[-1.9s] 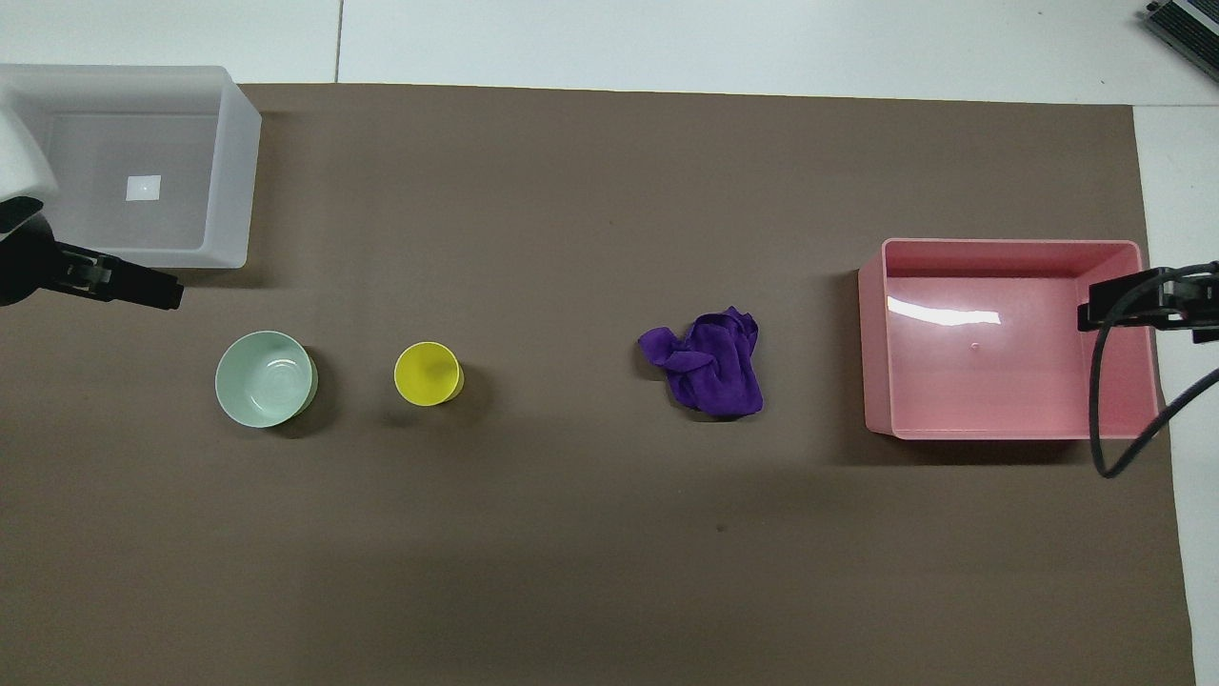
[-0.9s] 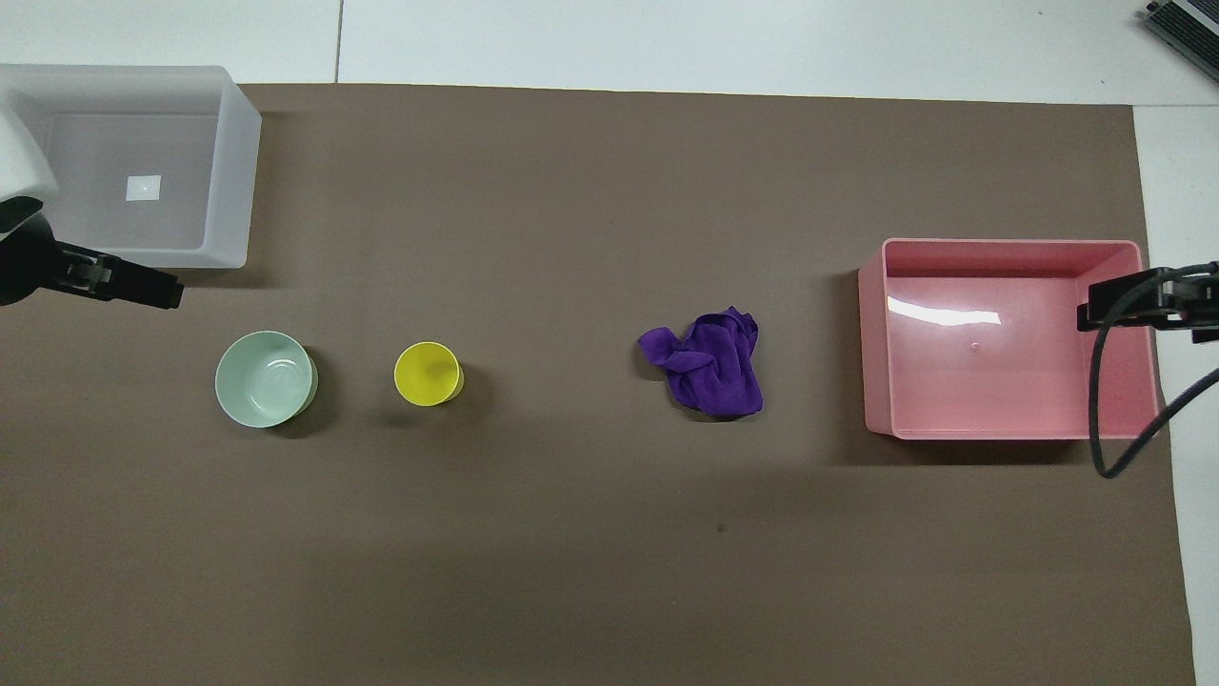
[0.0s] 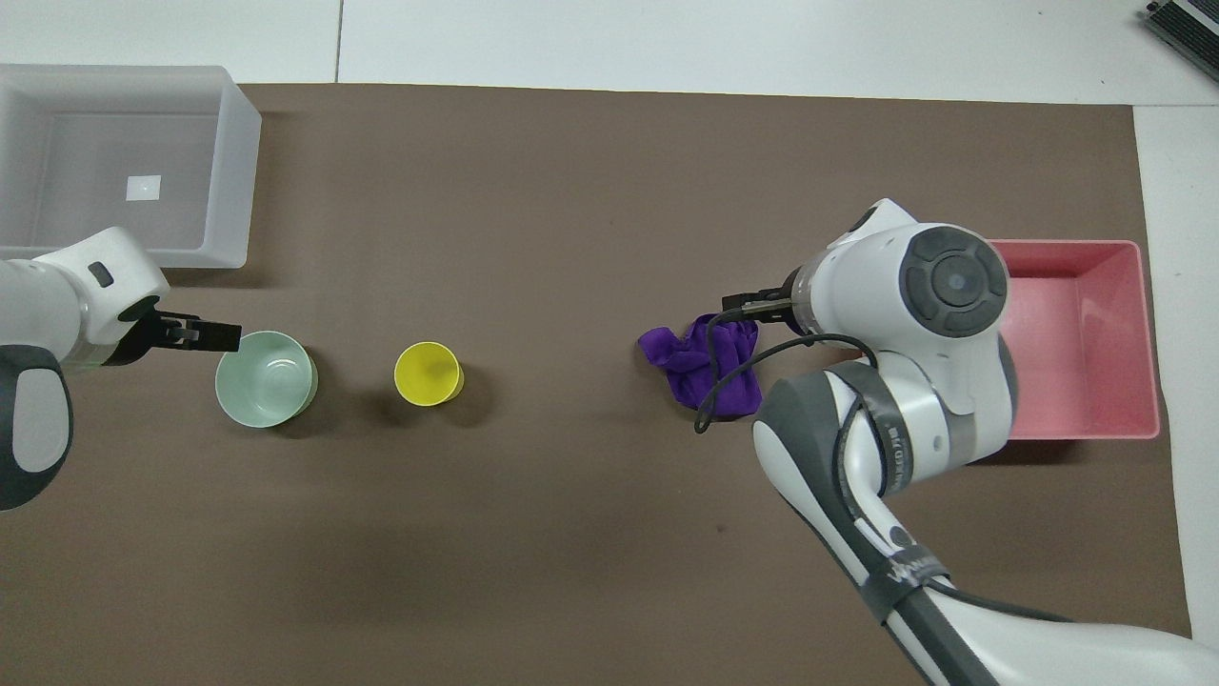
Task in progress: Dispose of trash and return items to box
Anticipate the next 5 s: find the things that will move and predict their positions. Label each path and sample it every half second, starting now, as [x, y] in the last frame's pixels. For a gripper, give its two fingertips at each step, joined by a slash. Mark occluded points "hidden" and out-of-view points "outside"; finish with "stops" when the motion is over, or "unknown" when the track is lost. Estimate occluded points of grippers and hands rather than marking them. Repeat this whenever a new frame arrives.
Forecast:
pale green bowl: [265, 379] [265, 379] [268, 379] [256, 362] [207, 286] [139, 188] [133, 124] [159, 160] [166, 172] stops
purple cloth: [705, 362] [705, 362] [707, 362] [738, 355] [875, 314] [1015, 303] [990, 336] [979, 346] [964, 348] stops
robot's left gripper: [231, 334]/[152, 324] [246, 360]/[173, 353] [236, 375]/[212, 373] [206, 354]/[203, 354] [150, 272]/[147, 271] [77, 176]/[75, 176] [81, 115]/[79, 115] [119, 172]/[110, 172] [136, 155]/[59, 148] [269, 236]/[187, 223] [407, 323]/[335, 311]
robot's right gripper: [802, 307]/[732, 313] [755, 337]/[692, 345] [730, 347]/[712, 349] [745, 341]/[739, 341] [887, 293]/[880, 293] [1039, 281]/[1032, 281] [1003, 326]/[997, 326] [1005, 333]/[990, 332] [1027, 311]/[955, 305] [1145, 324]/[1054, 314] outside/[1128, 331]

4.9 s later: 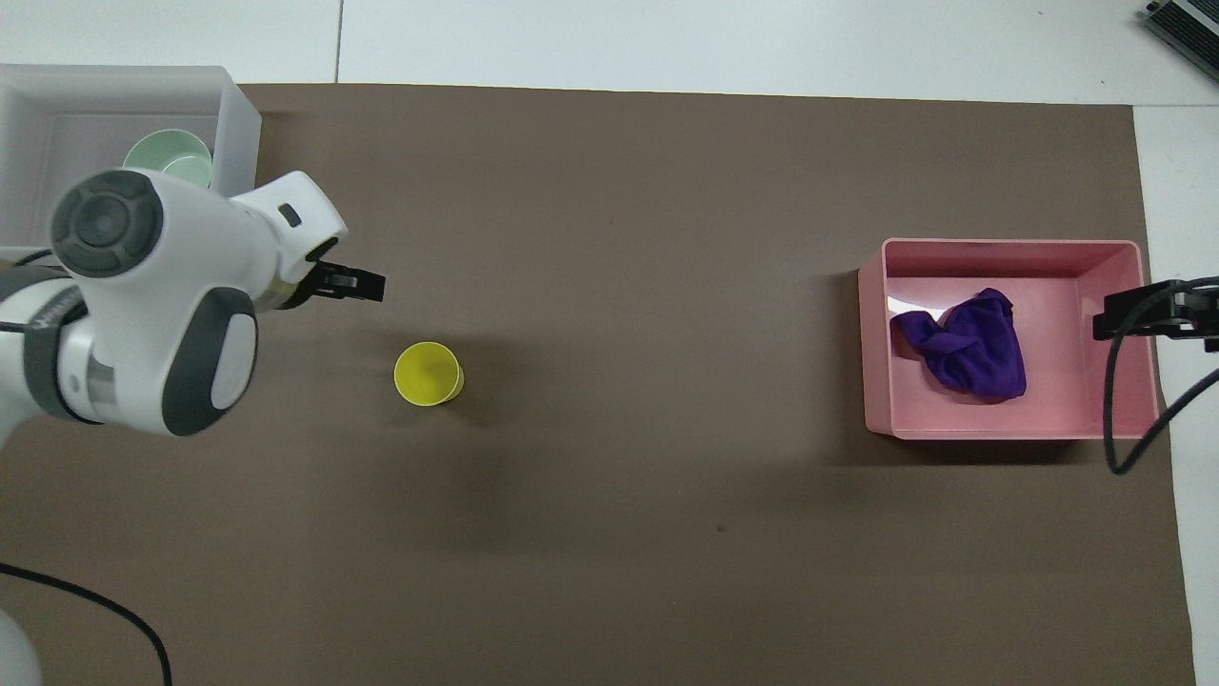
yellow cup: [429, 373] [429, 373] [429, 373] [378, 323] [216, 250] [138, 201] [130, 171] [156, 162] stops
robot's left gripper: [392, 302]/[318, 291] [419, 362]/[351, 349] [410, 363]/[392, 359] [298, 275]/[295, 275] [106, 216]/[103, 216] [69, 201]/[67, 201] [87, 142]/[85, 142] [128, 150]/[89, 152] [125, 169]/[38, 166] [157, 253]/[61, 237] [164, 304]/[64, 281]

